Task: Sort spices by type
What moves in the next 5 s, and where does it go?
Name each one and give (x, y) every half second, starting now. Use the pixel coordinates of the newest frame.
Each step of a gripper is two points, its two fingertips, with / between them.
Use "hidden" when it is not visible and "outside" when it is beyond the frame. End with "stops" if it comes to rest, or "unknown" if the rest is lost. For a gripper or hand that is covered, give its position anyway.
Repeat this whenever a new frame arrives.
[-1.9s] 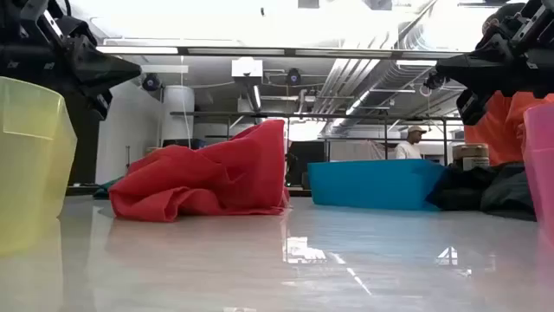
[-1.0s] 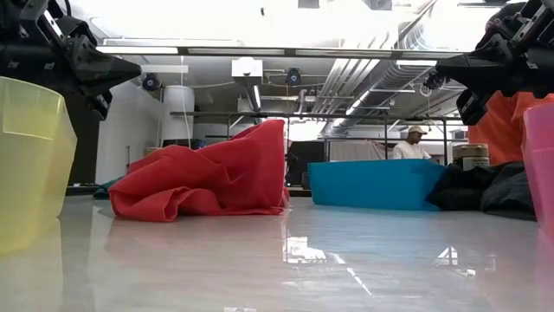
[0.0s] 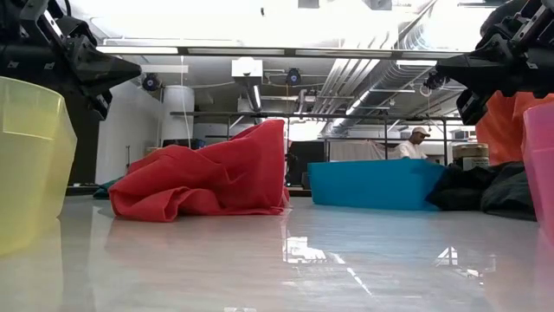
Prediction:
robot's right gripper: (437, 68)/(437, 68) (437, 68)/(437, 68) (437, 68)/(437, 68) (437, 68)/(437, 68) outside (448, 16)/(449, 25) outside outside outside outside outside

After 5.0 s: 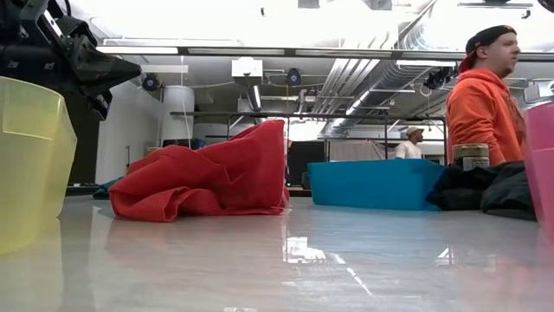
green-labelled herb jar: hidden hidden hidden hidden hidden hidden hidden hidden (417, 141) (424, 169) (417, 173)
robot's right gripper: outside outside outside outside outside outside outside (439, 47)/(451, 67) (419, 125)/(435, 129) (425, 151)/(442, 151) (418, 154)/(445, 155)

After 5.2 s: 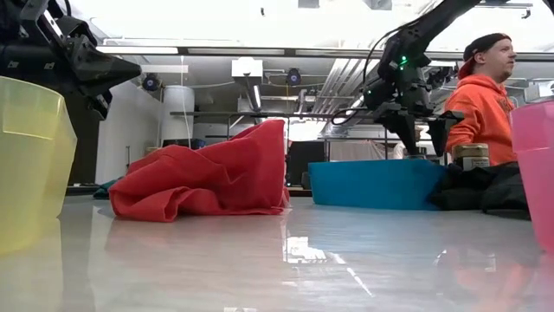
robot's left gripper: (139, 72)/(139, 72) (139, 72)/(139, 72) (139, 72)/(139, 72) (139, 51)/(139, 51) (145, 56)/(145, 54) outside (135, 18)/outside (70, 76)/(31, 50) (58, 104)/(15, 89) (47, 111)/(5, 97) (53, 117)/(11, 105)
robot's right gripper: (416, 154)/(441, 156) (403, 107)/(421, 120) outside/(349, 28) outside/(310, 5) outside/(310, 8) (329, 1)/(343, 42) outside/(346, 29) outside/(352, 35) stops

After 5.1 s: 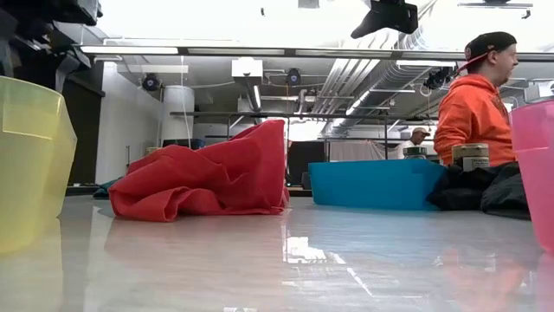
green-labelled brown spice jar: hidden hidden (135, 107) (252, 80) (297, 121) (343, 163) (342, 171) stops
robot's left gripper: (54, 122)/(14, 111) (55, 128)/(22, 120) (136, 77)/(125, 71) (281, 60)/(285, 55) (338, 114)/(345, 114) (331, 139)/(340, 140) (334, 138)/(346, 136) (301, 105)/(310, 103) (235, 88)/(241, 77) (212, 62)/(212, 61) (212, 65)/(212, 65)
robot's right gripper: (342, 0)/(353, 37) (341, 0)/(353, 37) outside/(353, 8) outside/(367, 14) (354, 4)/(376, 26) (355, 5)/(377, 27) (355, 5)/(377, 27) (355, 16)/(378, 36) (323, 78)/(332, 84) (313, 136)/(313, 136) (324, 142)/(324, 142)

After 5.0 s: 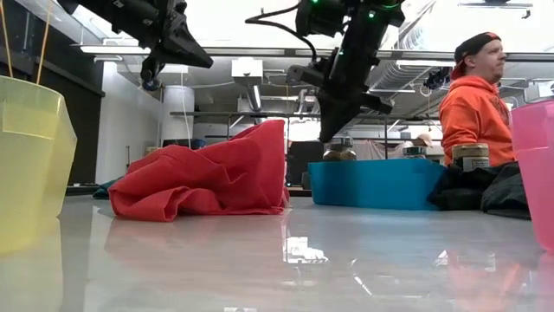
green-labelled brown spice jar: (339, 170) (340, 170) (340, 170) (340, 170) (339, 170) (339, 170) (340, 170) (348, 166) (375, 156) (399, 156) (409, 163)
robot's left gripper: (212, 65)/(212, 65) (211, 73)/(211, 73) (211, 78)/(211, 78) (211, 78)/(211, 78) (211, 78)/(211, 78) (211, 78)/(211, 78) (211, 78)/(211, 78) (211, 78)/(211, 78) (211, 78)/(211, 78) (207, 82)/(207, 82) (207, 83)/(207, 83)
robot's right gripper: (324, 142)/(324, 142) (330, 155)/(330, 155) (324, 154)/(324, 154) (315, 104)/(315, 104) (312, 111)/(334, 121) (321, 136)/(355, 142) (322, 151)/(356, 154) (330, 156)/(349, 157) (377, 140)/(393, 136) (388, 138)/(395, 134) (404, 130)/(413, 131)

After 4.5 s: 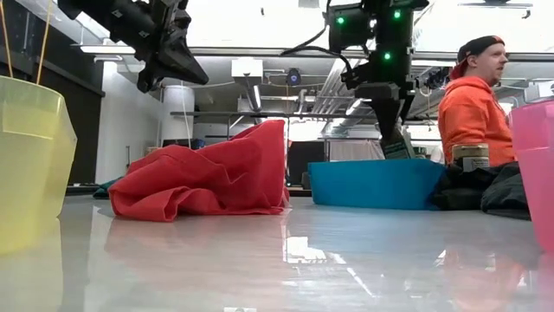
green-labelled brown spice jar: (399, 156) (409, 163) (416, 170) (411, 174) (411, 174) (411, 174) (411, 174) (409, 174) stops
robot's right gripper: (388, 138)/(395, 134) (404, 130)/(413, 131) (408, 155)/(417, 154) (404, 155)/(415, 155) (408, 142)/(417, 142) (440, 134)/(455, 130) (457, 126)/(480, 122) (451, 150)/(478, 146) (454, 152)/(485, 149) (454, 157)/(480, 156) (462, 181)/(480, 177)

